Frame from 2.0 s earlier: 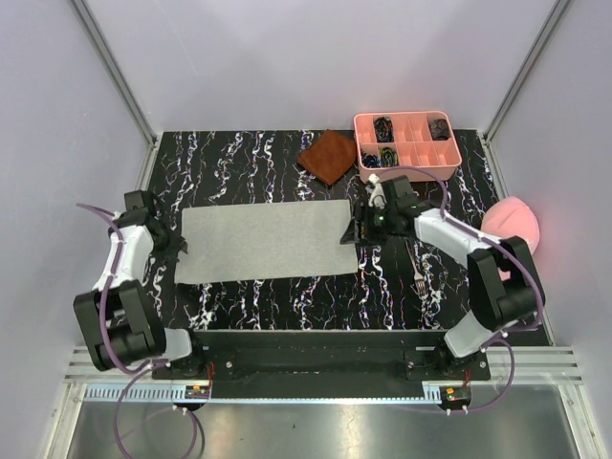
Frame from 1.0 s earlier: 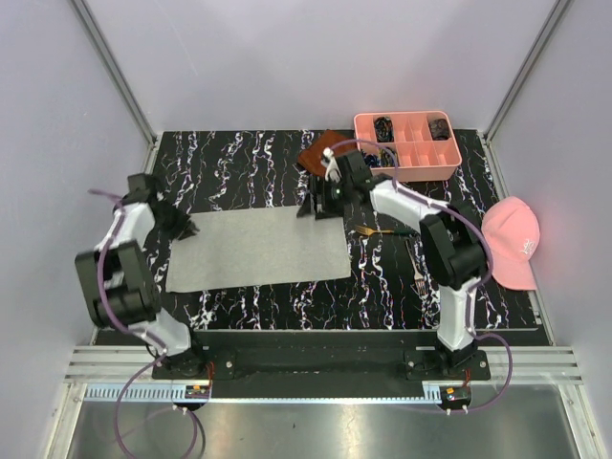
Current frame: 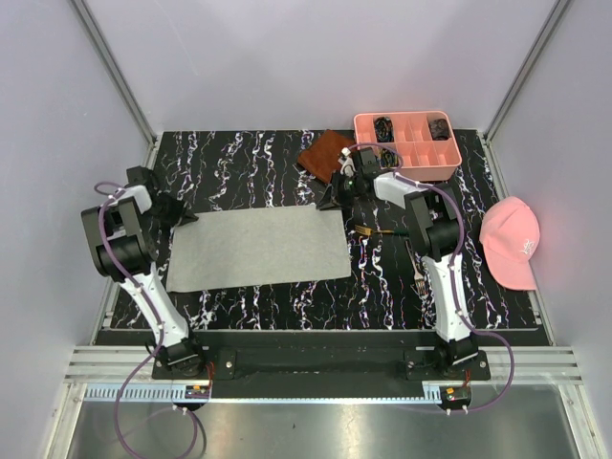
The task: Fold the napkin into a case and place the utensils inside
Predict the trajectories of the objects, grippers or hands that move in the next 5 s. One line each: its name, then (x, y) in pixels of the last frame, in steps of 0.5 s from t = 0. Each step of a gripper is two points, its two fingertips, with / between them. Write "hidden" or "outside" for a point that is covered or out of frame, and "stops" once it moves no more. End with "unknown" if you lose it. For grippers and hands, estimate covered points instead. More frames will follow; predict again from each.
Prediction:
grey cloth napkin: (259, 248) (255, 248) (254, 248) (255, 247) (255, 247) (255, 247) (255, 247) (256, 247) (260, 246) (273, 245) (291, 243)
robot's left gripper: (195, 219)/(195, 218) (176, 217)/(177, 215) (245, 198)/(246, 197) (256, 208)/(257, 207) (254, 207)/(254, 206) (250, 204)/(258, 198) (253, 260)/(263, 257) (248, 260)/(260, 257) (238, 254)/(250, 248) (235, 244)/(244, 238) (238, 241)/(246, 235)
robot's right gripper: (318, 208)/(320, 209) (318, 207)/(320, 208) (297, 203)/(304, 206) (285, 213)/(290, 214) (309, 205)/(314, 208) (326, 209)/(346, 212) (327, 238)/(347, 236) (331, 241)/(342, 239) (339, 238)/(339, 238) (356, 230)/(356, 230) (370, 224)/(370, 224)

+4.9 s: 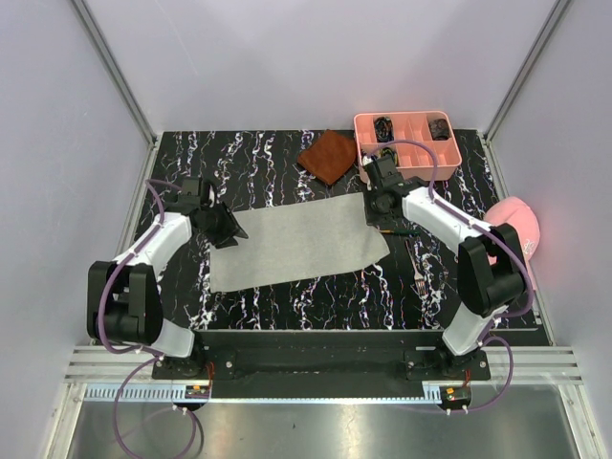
grey cloth napkin: (295, 242) (281, 245) (268, 248) (262, 249) (258, 250) (256, 250) stops
robot's left gripper: (238, 242)/(246, 236) (233, 248)/(239, 244) (222, 255)/(226, 251) (217, 262)/(221, 258) (218, 270)/(218, 270) (218, 272)/(218, 272) (218, 272)/(218, 272) (218, 273)/(218, 273) (212, 275)/(212, 275) stops
robot's right gripper: (372, 223)/(372, 223) (335, 220)/(335, 220) (279, 227)/(279, 227) (259, 236)/(259, 236) (241, 237)/(241, 237) (232, 239)/(232, 239) (226, 242)/(226, 242) (225, 247)/(225, 247) (224, 247)/(224, 247) (220, 251)/(220, 251) (217, 250)/(217, 250)

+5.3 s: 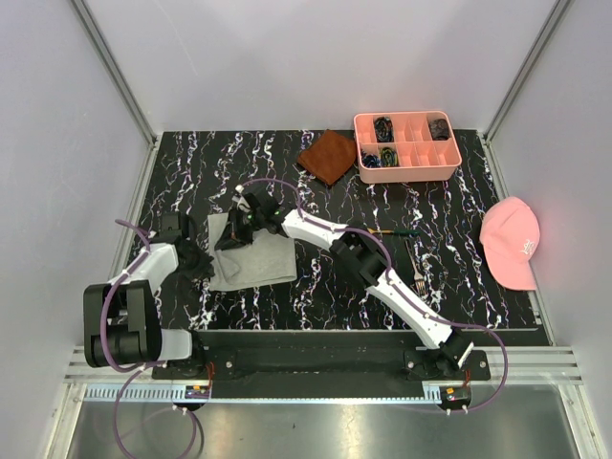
grey cloth napkin: (252, 250) (252, 250) (252, 248) (252, 248) (252, 248) (252, 248) (254, 247) (265, 239) (276, 231) (281, 227) (282, 226)
robot's left gripper: (212, 273)/(212, 273) (205, 257)/(208, 254) (237, 243)/(239, 242) (258, 237)/(259, 236) (197, 196)/(201, 193) (225, 221)/(231, 218) (259, 221)/(262, 220) (200, 221)/(201, 221) (209, 231)/(215, 228) (224, 229)/(235, 222) (225, 231)/(237, 224)
robot's right gripper: (217, 250)/(217, 250) (212, 244)/(224, 249) (263, 222)/(264, 222) (279, 249)/(279, 249) (281, 251)/(281, 251) (274, 264)/(275, 264) (276, 265)/(276, 265) (281, 259)/(281, 259) (302, 236)/(302, 236) (308, 220)/(323, 220) (312, 237)/(321, 237)

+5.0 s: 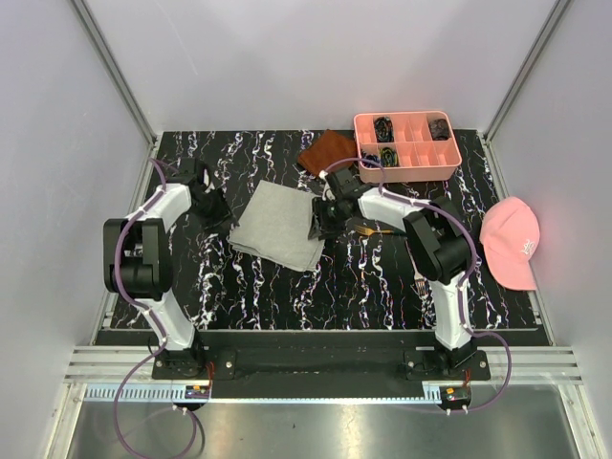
grey cloth napkin: (281, 226) (291, 224) (297, 223) stops
robot's left gripper: (225, 231)/(237, 224) (237, 234)/(248, 228) (246, 250)/(256, 243) (248, 250)/(256, 244) (247, 249)/(256, 243) (247, 250)/(256, 243) (247, 250)/(256, 243) (247, 252)/(257, 245) (248, 254)/(258, 246) (248, 252)/(258, 244) (255, 247)/(256, 247)
robot's right gripper: (311, 238)/(320, 238) (320, 234)/(341, 234) (326, 249)/(342, 260) (328, 251)/(338, 263) (329, 254)/(335, 261) (328, 255)/(332, 261) (329, 257)/(333, 263) (330, 259)/(332, 262) (331, 260)/(331, 260) (331, 256)/(331, 256) (334, 252)/(334, 252)

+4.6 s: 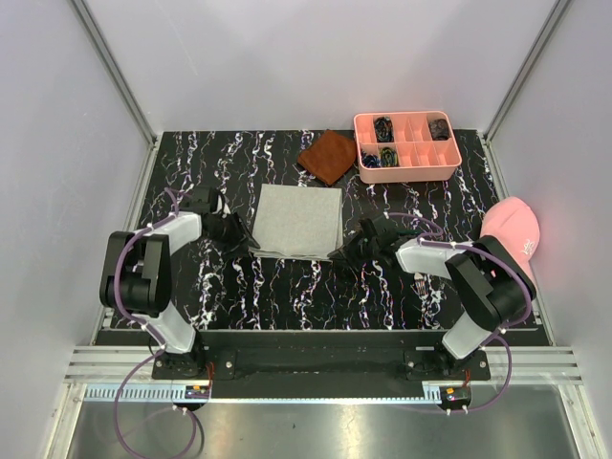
grey cloth napkin: (298, 223) (301, 222) (301, 222) (301, 222) (301, 222) (301, 222) (296, 231) (292, 241) stops
robot's left gripper: (249, 253)/(258, 246) (257, 247)/(257, 247) (265, 237)/(265, 237) (265, 246)/(265, 246) (257, 254)/(263, 250) (263, 235)/(266, 233) (262, 261)/(263, 260) (258, 225)/(260, 223) (250, 232)/(250, 231) (245, 229)/(249, 225) (265, 257)/(267, 255)
robot's right gripper: (331, 256)/(331, 256) (335, 249)/(335, 249) (342, 241)/(342, 241) (343, 247)/(343, 247) (339, 248)/(344, 251) (327, 227)/(336, 231) (330, 253)/(337, 255) (284, 240)/(294, 241) (261, 265)/(263, 266) (256, 270)/(260, 271) (316, 202)/(322, 205)

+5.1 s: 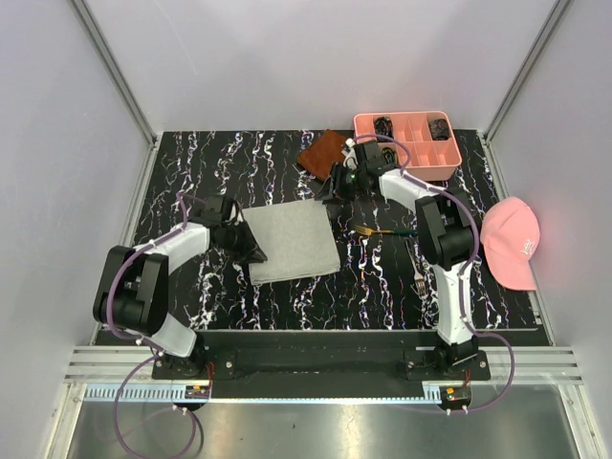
robot's left gripper: (264, 259)/(266, 258) (259, 273)/(262, 271) (257, 267)/(260, 265) (255, 272)/(259, 270) (255, 274)/(258, 272) (254, 273)/(257, 271) (251, 273)/(255, 271) (257, 281)/(258, 280) (258, 287)/(259, 286) (248, 277)/(250, 275) (235, 274)/(236, 273)
robot's right gripper: (316, 200)/(322, 203) (330, 234)/(342, 237) (336, 268)/(342, 270) (334, 263)/(340, 265) (335, 262)/(337, 262) (335, 263)/(338, 264) (337, 262)/(337, 262) (335, 258)/(335, 258) (286, 232)/(286, 232) (259, 228)/(259, 228) (252, 223)/(252, 223)

